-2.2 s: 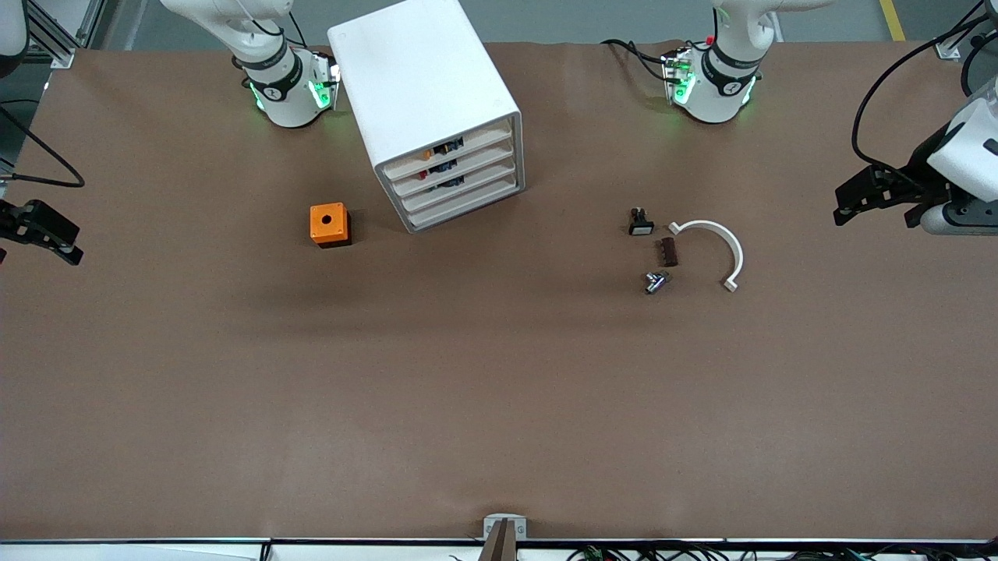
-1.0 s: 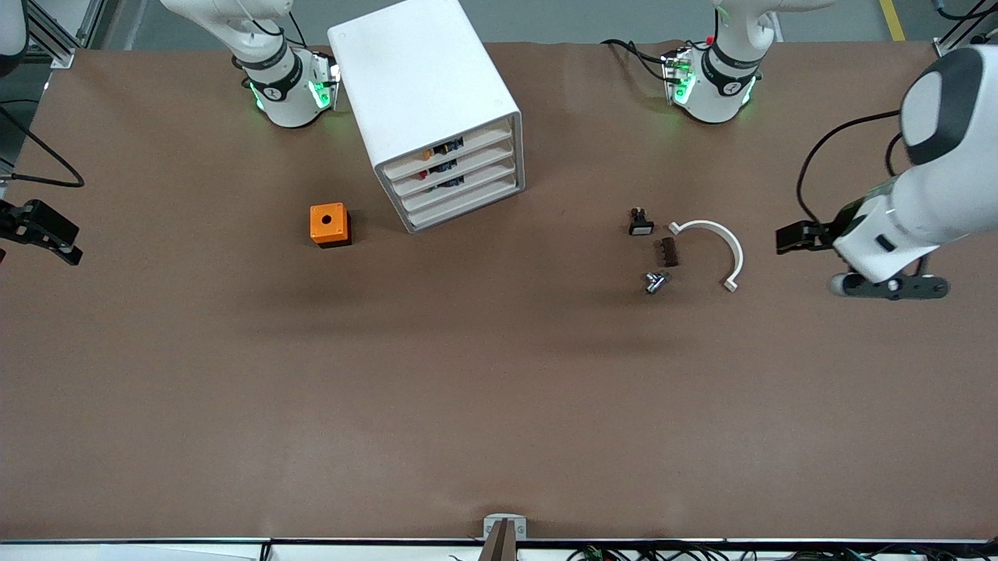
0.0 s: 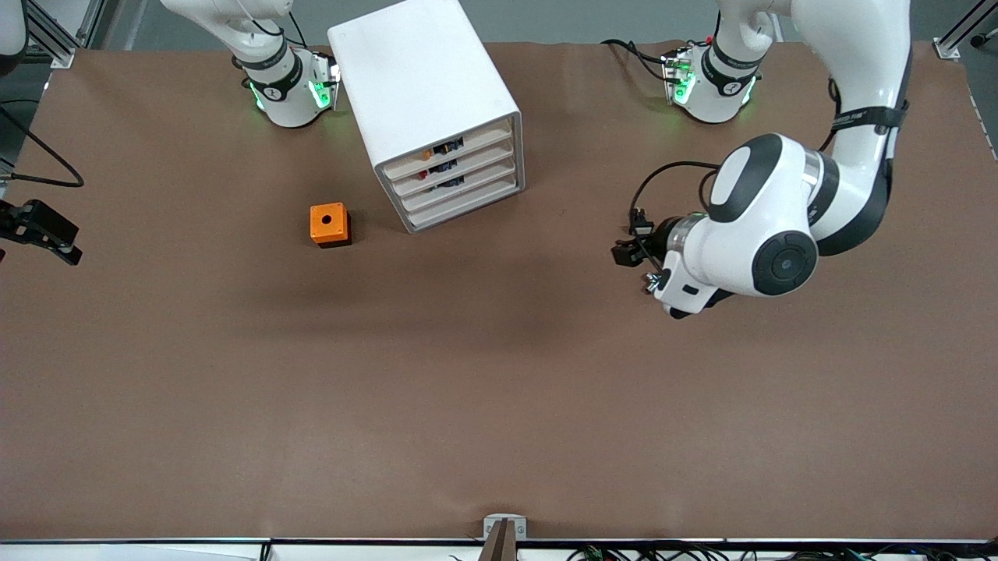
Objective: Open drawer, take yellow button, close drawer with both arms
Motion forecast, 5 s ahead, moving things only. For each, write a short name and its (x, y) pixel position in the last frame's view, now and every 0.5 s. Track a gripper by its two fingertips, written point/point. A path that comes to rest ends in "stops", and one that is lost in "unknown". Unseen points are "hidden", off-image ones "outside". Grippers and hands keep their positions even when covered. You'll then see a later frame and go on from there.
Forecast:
white cabinet drawer: (424, 94) (424, 94) (424, 94) (424, 94) (424, 94) (424, 94) (424, 94) (427, 99) (434, 112) (441, 125) (447, 137)
yellow push button with dark body: (443, 150) (443, 150) (443, 150) (443, 150) (443, 150) (443, 150) (443, 150) (446, 154) (453, 166) (460, 178) (466, 188)
robot's left gripper: (621, 245)/(665, 225) (559, 245)/(585, 204) (529, 221)/(538, 181) (518, 191)/(520, 163) (499, 163)/(500, 143) (490, 148)/(491, 129) (487, 135)/(487, 127) (487, 131)/(487, 127) (487, 137)/(488, 132) (498, 158)/(498, 153) (511, 181)/(512, 174)
robot's right gripper: (4, 260)/(76, 259) (4, 260)/(76, 259) (4, 260)/(76, 259) (4, 260)/(76, 259) (4, 260)/(76, 259) (4, 260)/(76, 259) (4, 260)/(76, 259) (4, 260)/(76, 259) (4, 260)/(76, 259) (11, 261)/(83, 260) (71, 277)/(136, 275)

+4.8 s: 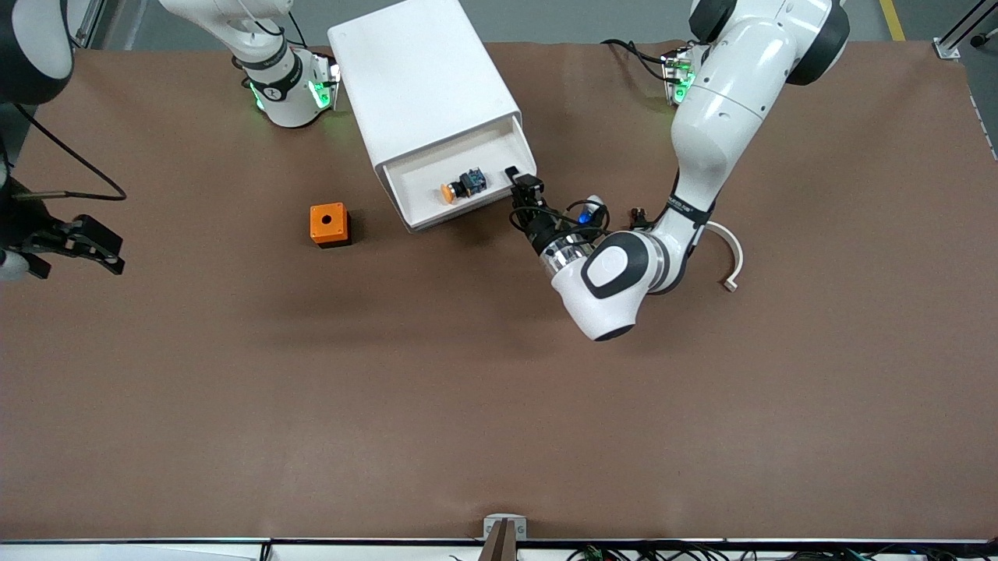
yellow push button with dark body: (465, 185) (468, 194) (471, 201) (471, 201) (471, 201) (471, 201) (469, 202) (465, 204) (462, 206) (411, 238) (315, 285)
robot's left gripper: (507, 173)/(507, 167) (514, 188)/(515, 178) (514, 207)/(521, 175) (529, 243)/(551, 204) (537, 282)/(565, 244) (551, 306)/(582, 271) (551, 315)/(585, 284) (549, 330)/(584, 300) (549, 334)/(584, 304) (547, 333)/(582, 303) (527, 312)/(567, 287)
robot's right gripper: (48, 272)/(116, 268) (108, 281)/(168, 286) (184, 256)/(235, 269) (281, 215)/(326, 242) (389, 182)/(421, 219) (447, 176)/(473, 212) (459, 175)/(483, 208) (466, 184)/(480, 203) (465, 190)/(476, 206) (422, 219)/(436, 234) (315, 268)/(333, 278)

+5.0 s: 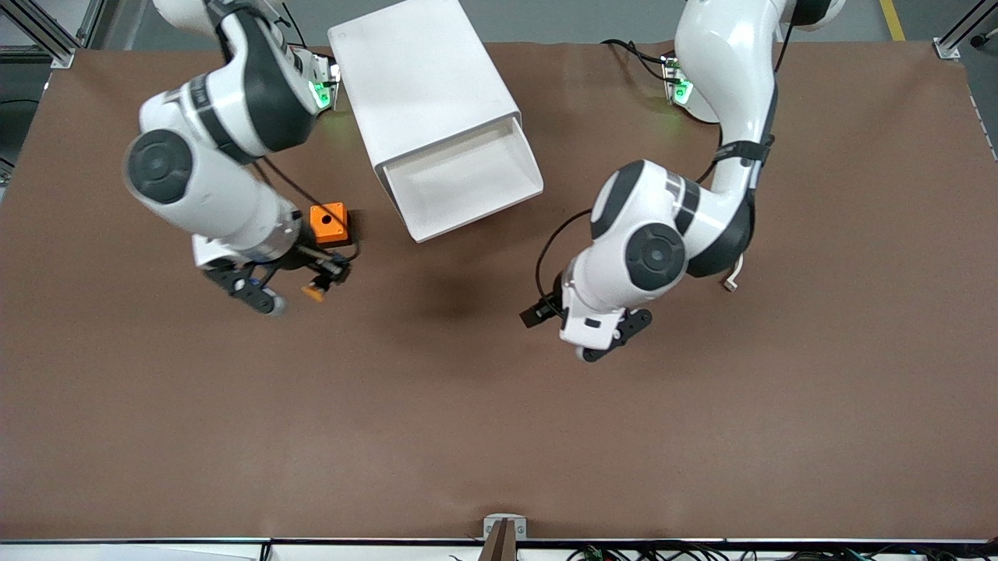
white cabinet drawer: (452, 150) (452, 150) (452, 150) (450, 145) (437, 120) (425, 96) stops
yellow push button with dark body: (323, 282) (221, 318) (215, 339) (215, 353) (222, 354) stops
robot's left gripper: (530, 314)/(570, 289) (501, 289)/(540, 263) (472, 259)/(512, 236) (456, 238)/(496, 218) (432, 210)/(473, 192) (422, 182)/(462, 165) (419, 176)/(459, 159) (425, 187)/(465, 167) (504, 269)/(540, 238) (574, 316)/(605, 279) (611, 307)/(648, 275)
robot's right gripper: (324, 265)/(342, 275) (222, 300)/(242, 306) (203, 330)/(222, 333) (212, 340)/(229, 343) (218, 342)/(235, 344) (208, 349)/(237, 352) (179, 354)/(221, 357) (130, 328)/(179, 331) (101, 283)/(157, 283) (63, 249)/(126, 248) (44, 228)/(111, 227)

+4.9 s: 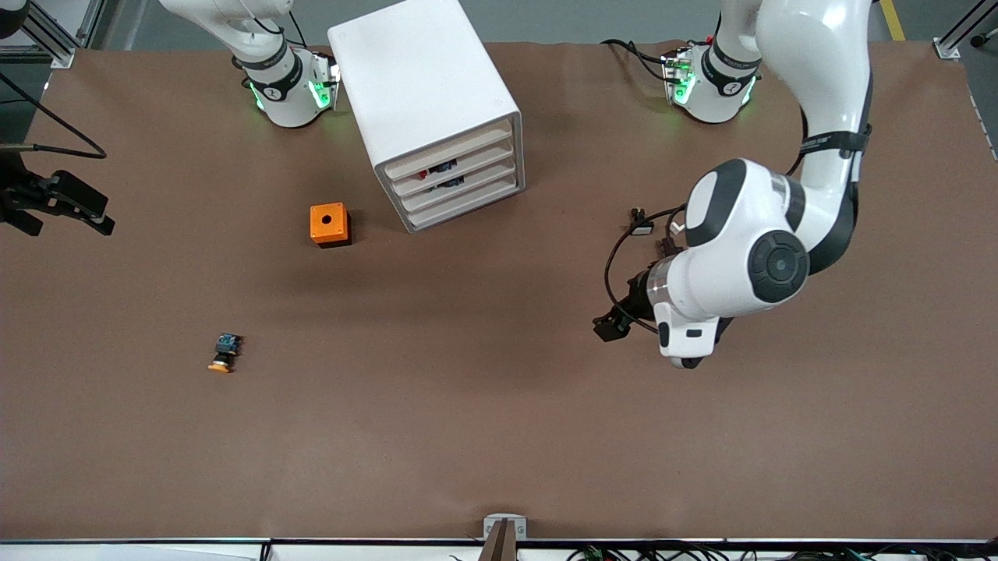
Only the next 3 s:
robot's left gripper: (599, 321)/(631, 285) (704, 252)/(757, 237) (806, 211)/(862, 207) (806, 199)/(860, 197) (803, 202)/(859, 201) (825, 200)/(885, 199) (831, 203)/(892, 202)

